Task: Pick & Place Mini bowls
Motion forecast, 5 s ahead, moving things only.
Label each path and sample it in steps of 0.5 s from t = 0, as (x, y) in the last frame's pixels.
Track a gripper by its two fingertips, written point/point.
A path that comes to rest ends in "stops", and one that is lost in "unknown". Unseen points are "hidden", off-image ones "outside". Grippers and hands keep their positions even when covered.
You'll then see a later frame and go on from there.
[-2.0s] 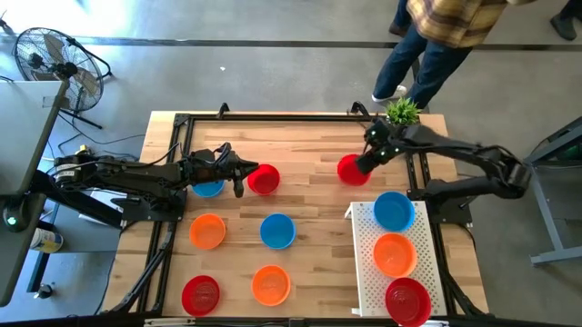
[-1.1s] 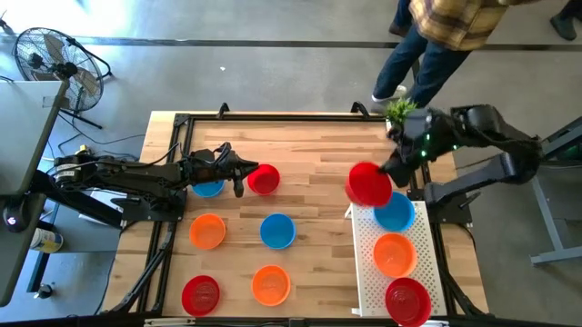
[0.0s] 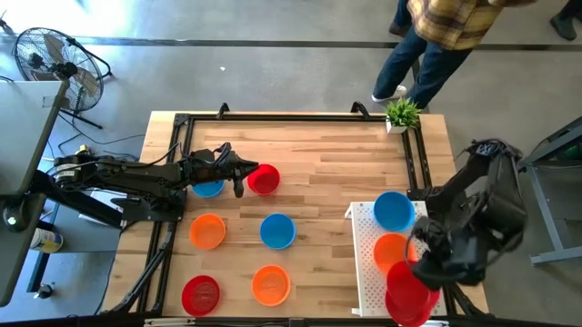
red mini bowl: (410, 286) (415, 299) (409, 300) stops
robot's right gripper: (424, 268)/(424, 268) (426, 276)/(426, 276) (421, 277)/(421, 276) (421, 278)/(423, 274) (423, 279)/(424, 279) (423, 281)/(423, 280) (421, 281)/(423, 278) (407, 273)/(407, 272) (369, 243)/(369, 243) (340, 191)/(340, 191) (339, 160)/(339, 160)

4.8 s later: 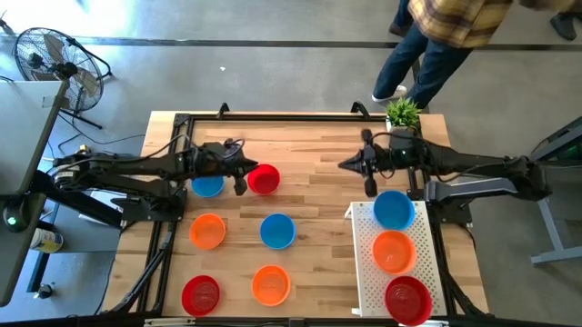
orange mini bowl: (207, 232) (207, 232) (207, 232) (207, 232) (218, 233) (272, 192) (305, 177) (311, 179) stops
robot's left gripper: (258, 163)/(259, 165) (239, 188)/(239, 191) (224, 207)/(222, 217) (223, 212)/(221, 221) (222, 215)/(222, 216) (268, 173)/(268, 173) (300, 163)/(300, 163) (306, 165)/(306, 165) (306, 163)/(306, 165) (308, 157)/(308, 159) (305, 151)/(305, 151)

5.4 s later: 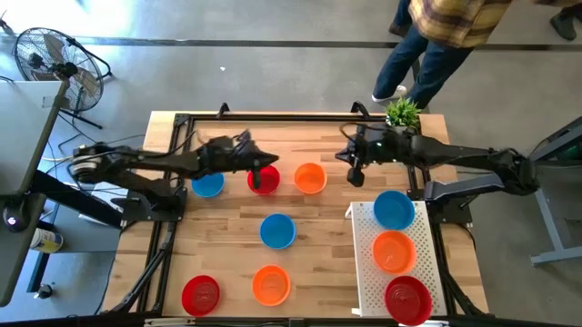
orange mini bowl: (310, 179) (310, 179) (310, 179) (310, 178) (309, 183) (306, 191) (306, 191) (305, 191) (307, 193) (325, 205) (347, 221)
robot's left gripper: (279, 157)/(279, 157) (262, 161)/(262, 161) stops
robot's right gripper: (335, 157)/(336, 156) (327, 159)/(330, 153) (316, 165)/(320, 158) (314, 167)/(320, 161) (314, 172)/(315, 171) (319, 171)/(319, 171) (310, 178)/(314, 173) (308, 182)/(310, 179) (309, 178)/(309, 178) (328, 172)/(328, 172) (352, 204)/(352, 204)

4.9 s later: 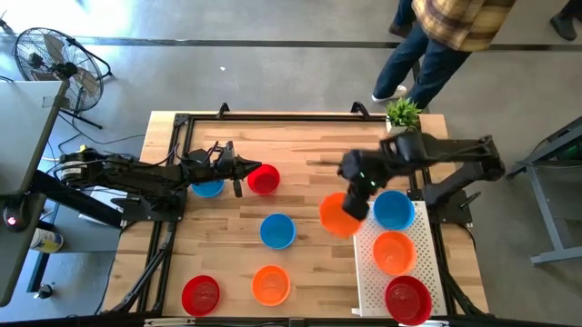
orange mini bowl: (341, 215) (378, 244) (395, 249) (398, 247) (396, 250) stops
blue mini bowl: (277, 232) (277, 232) (277, 232) (277, 232) (277, 232) (277, 232) (277, 232) (277, 232) (277, 232) (277, 232) (294, 212)
robot's right gripper: (347, 198)/(347, 198) (391, 230)/(391, 230) (408, 227)/(408, 227) (403, 233)/(403, 233) (403, 235)/(405, 232) (407, 239)/(407, 239) (378, 228)/(378, 228) (326, 213)/(326, 213) (299, 204)/(300, 201) (285, 216)/(287, 210) (289, 214)/(289, 214)

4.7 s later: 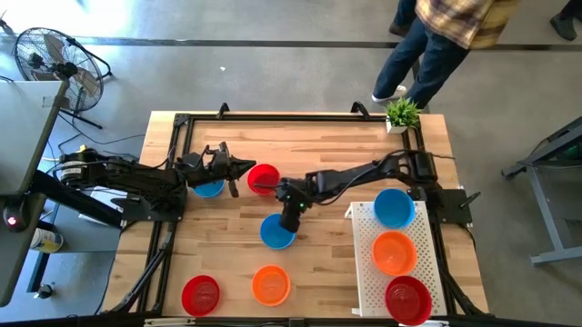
blue mini bowl: (277, 232) (302, 203) (333, 182) (353, 177) stops
robot's right gripper: (284, 216)/(286, 211) (298, 199)/(298, 198) (341, 172)/(341, 172) (367, 169)/(369, 168) (366, 165)/(372, 162) (362, 170)/(367, 166) (372, 174)/(375, 167) (367, 176)/(374, 171) (366, 168)/(366, 168) (363, 165)/(367, 163) (356, 170)/(361, 167)

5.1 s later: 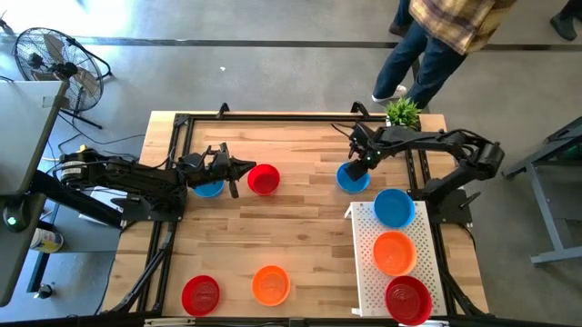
blue mini bowl: (353, 178) (354, 169) (369, 166) (389, 184) (397, 203) (397, 206) stops
red mini bowl: (263, 179) (263, 179) (263, 179) (263, 179) (263, 179) (263, 179) (263, 179) (263, 179) (263, 179) (265, 174) (269, 163)
robot's right gripper: (356, 171)/(360, 169) (359, 167)/(359, 167) (381, 148)/(381, 148) (396, 177)/(396, 177) (404, 191)/(404, 191) (404, 194)/(405, 193) (403, 195)/(406, 192) (374, 193)/(374, 193) (346, 186)/(346, 186) (346, 178)/(346, 178) (345, 173)/(345, 173)

